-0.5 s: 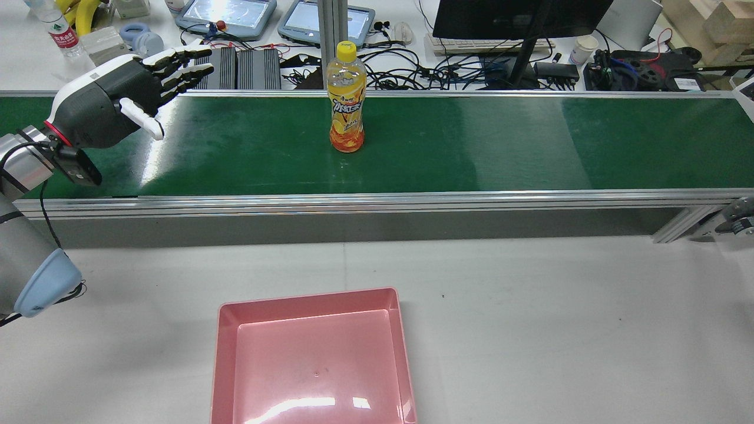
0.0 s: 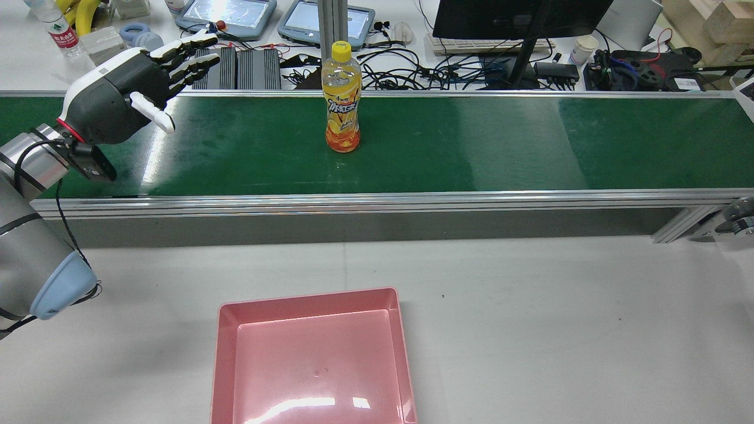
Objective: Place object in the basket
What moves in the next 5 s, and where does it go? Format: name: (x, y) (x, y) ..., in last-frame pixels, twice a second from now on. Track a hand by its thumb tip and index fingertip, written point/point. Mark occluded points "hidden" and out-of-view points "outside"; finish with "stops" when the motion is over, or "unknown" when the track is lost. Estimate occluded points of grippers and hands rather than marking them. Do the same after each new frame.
orange drink bottle with yellow cap: (342, 99) (337, 99) (332, 99) (327, 99) (323, 99) (318, 99) (313, 99) (308, 99) (304, 99) (292, 108) (267, 137)
black and white robot hand: (172, 128)/(216, 39) (197, 131)/(238, 42) (222, 134)/(261, 45) (248, 137)/(284, 48) (259, 134)/(294, 47) (271, 132)/(305, 47) (283, 134)/(317, 50) (294, 136)/(327, 53) (304, 130)/(330, 60) (304, 120)/(320, 93) (274, 154)/(295, 129)

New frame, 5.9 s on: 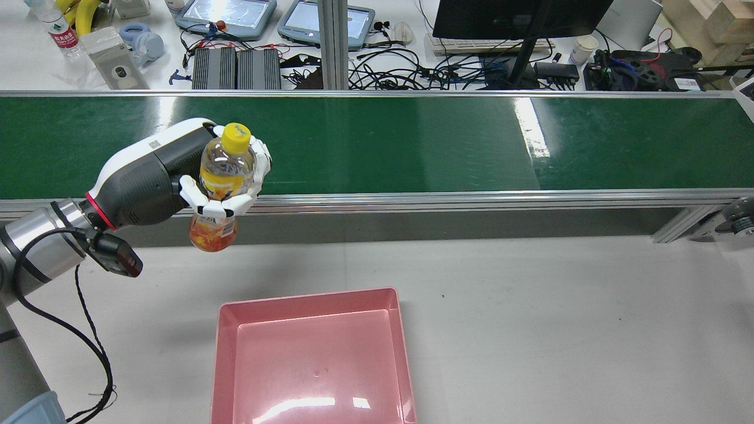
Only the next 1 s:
orange drink bottle with yellow cap: (224, 186) (273, 277) (282, 312)
black and white robot hand: (223, 213)/(253, 192) (279, 308)/(310, 276) (289, 345)/(322, 311)

